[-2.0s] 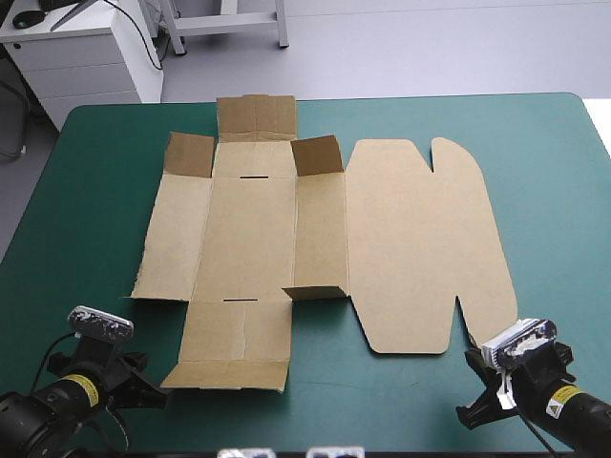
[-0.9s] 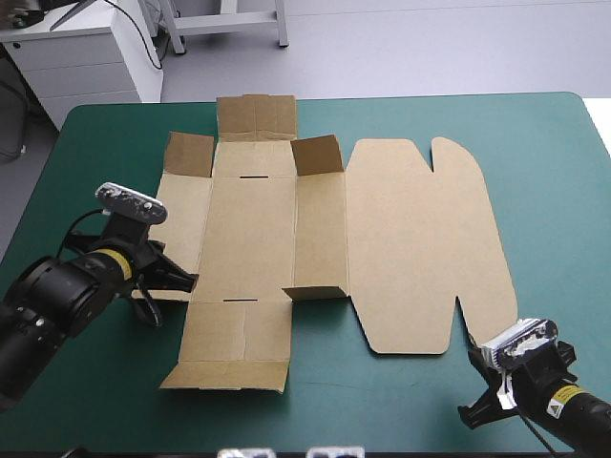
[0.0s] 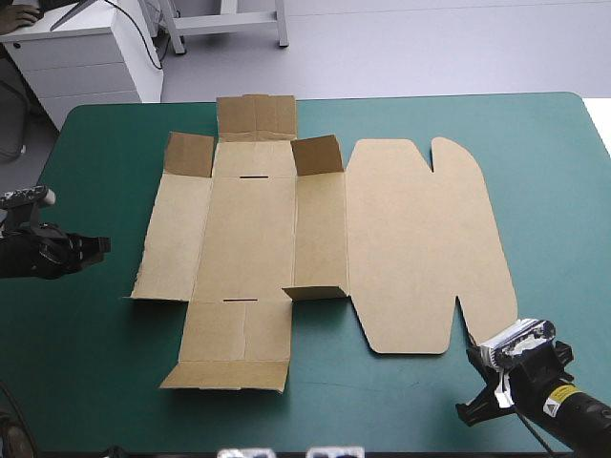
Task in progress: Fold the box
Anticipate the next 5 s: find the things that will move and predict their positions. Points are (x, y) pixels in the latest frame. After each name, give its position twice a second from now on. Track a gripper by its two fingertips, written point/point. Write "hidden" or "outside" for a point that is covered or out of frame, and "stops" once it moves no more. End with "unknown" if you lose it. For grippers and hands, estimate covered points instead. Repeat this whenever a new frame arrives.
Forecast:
brown cardboard box: (327, 243) (327, 243) (327, 243) (327, 243) (327, 243) (327, 243) (327, 243) (328, 244) (355, 252) (343, 272) (333, 281)
left gripper: (110, 243)/(103, 256) (135, 253)/(114, 265) (141, 251)/(119, 263) (156, 248)/(136, 262) (193, 249)/(170, 260) (191, 252)/(178, 259) (189, 252)/(185, 256) (192, 241)/(187, 245) (218, 194)/(213, 196) (280, 160)/(278, 158) (279, 166)/(277, 163)

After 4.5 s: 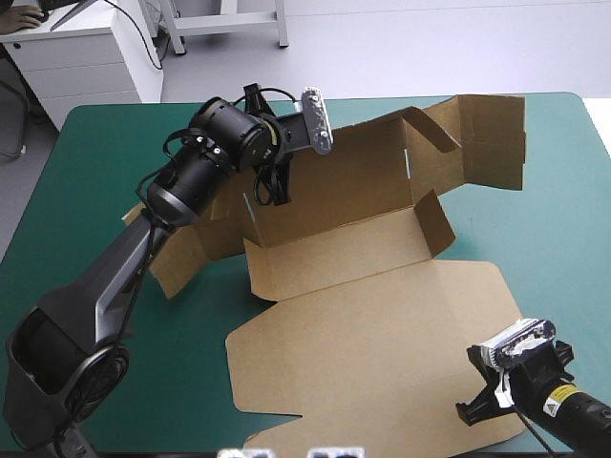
brown cardboard box: (344, 272) (333, 281) (322, 290) (315, 296) (313, 299) (312, 301) (308, 301) (304, 299) (302, 297) (296, 297) (293, 298)
left gripper: (280, 160)/(278, 157) (279, 166)/(277, 162) (278, 171)/(277, 167) (277, 176)/(276, 173) (274, 182)/(273, 178) (270, 187)/(269, 183) (266, 189)/(265, 185) (260, 188)/(259, 184) (254, 187)/(253, 184) stops
right gripper: (462, 407)/(470, 350) (462, 402)/(470, 347) (462, 397)/(470, 343) (461, 383)/(468, 329) (457, 349)/(463, 296) (453, 315)/(458, 262) (435, 256)/(446, 215) (411, 185)/(429, 161) (399, 160)/(422, 149) (393, 172)/(419, 165) (389, 186)/(413, 184)

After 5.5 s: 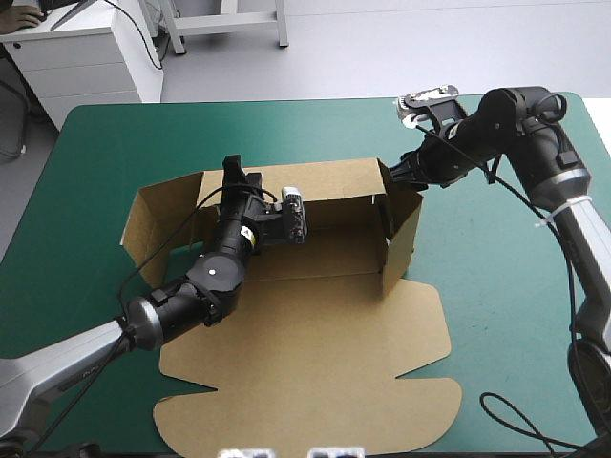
right gripper: (400, 190)/(423, 186) (398, 220)/(420, 214) (393, 226)/(412, 218) (390, 229)/(411, 218) (392, 227)/(413, 210) (398, 208)/(418, 190) (395, 186)/(416, 174) (393, 164)/(415, 158) (389, 166)/(411, 163) (383, 189)/(405, 188) (380, 210)/(398, 204)

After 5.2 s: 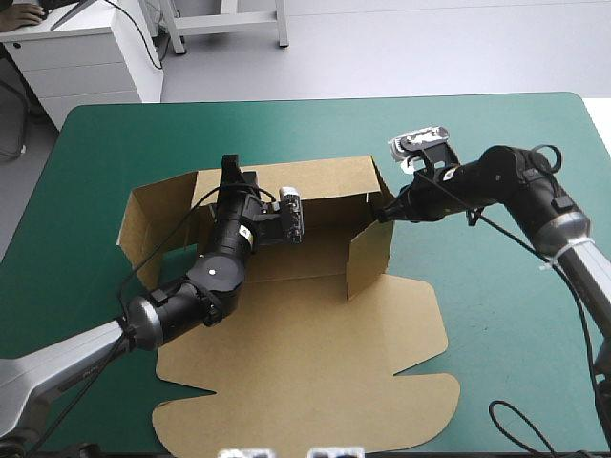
brown cardboard box: (288, 298) (288, 298) (289, 298) (290, 299) (290, 300) (289, 300) (293, 304) (305, 307) stops
left gripper: (249, 185)/(248, 181) (249, 185)/(248, 181) (250, 186)/(249, 182) (251, 187)/(250, 183) (252, 190)/(251, 186) (249, 192)/(248, 187) (273, 219)/(274, 181) (294, 237)/(299, 186) (295, 246)/(287, 190) (291, 253)/(267, 194) (166, 201)/(145, 163)
right gripper: (380, 218)/(395, 208) (383, 246)/(378, 223) (378, 259)/(365, 233) (370, 267)/(354, 241) (362, 266)/(350, 237) (363, 256)/(366, 223) (362, 248)/(368, 221) (364, 241)/(369, 227) stops

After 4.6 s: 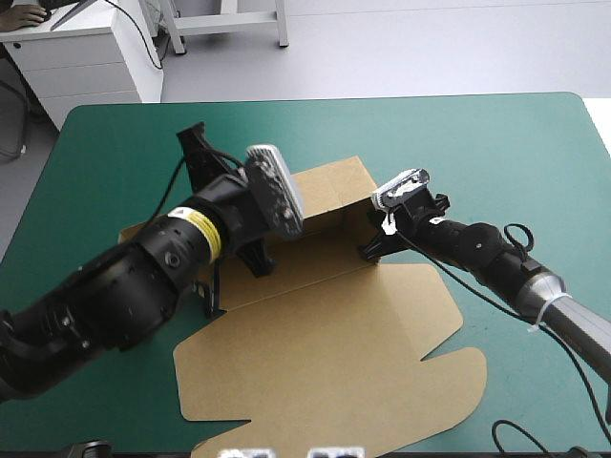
brown cardboard box: (307, 307) (308, 307) (337, 307) (365, 306) (369, 304) (361, 293) (355, 287) stops
left gripper: (266, 232)/(238, 178) (133, 191)/(115, 158) (133, 204)/(115, 174) (133, 204)/(115, 174) (134, 204)/(116, 174) (135, 206)/(117, 176) stops
right gripper: (365, 239)/(369, 228) (366, 239)/(370, 228) (389, 232)/(395, 223) (424, 219)/(432, 213) (432, 202)/(441, 199) (420, 183)/(429, 181) (409, 193)/(425, 188) (412, 175)/(428, 172) (415, 171)/(431, 169) (413, 181)/(428, 178) (409, 194)/(420, 191)

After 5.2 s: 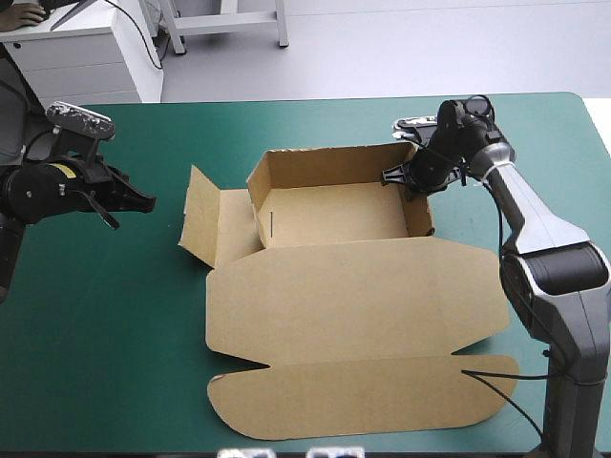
brown cardboard box: (349, 289) (357, 281) (372, 253) (394, 243) (395, 242) (407, 243) (409, 242) (407, 241) (405, 240) (403, 238) (399, 236)
left gripper: (137, 208)/(119, 178) (130, 209)/(111, 179) (114, 209)/(94, 179) (129, 211)/(114, 189) (185, 221)/(184, 215) (241, 214)/(240, 210) (251, 198)/(250, 194) (257, 191)/(256, 186) (264, 183)/(263, 177) (269, 176)/(268, 170) (269, 173)/(268, 166)
right gripper: (408, 198)/(418, 196) (415, 185)/(423, 182) (448, 155)/(456, 152) (487, 150)/(495, 146) (489, 150)/(498, 146) (491, 151)/(499, 147) (492, 150)/(500, 146) (491, 149)/(499, 145) (490, 148)/(498, 144) (487, 146)/(495, 142) (481, 144)/(490, 140)

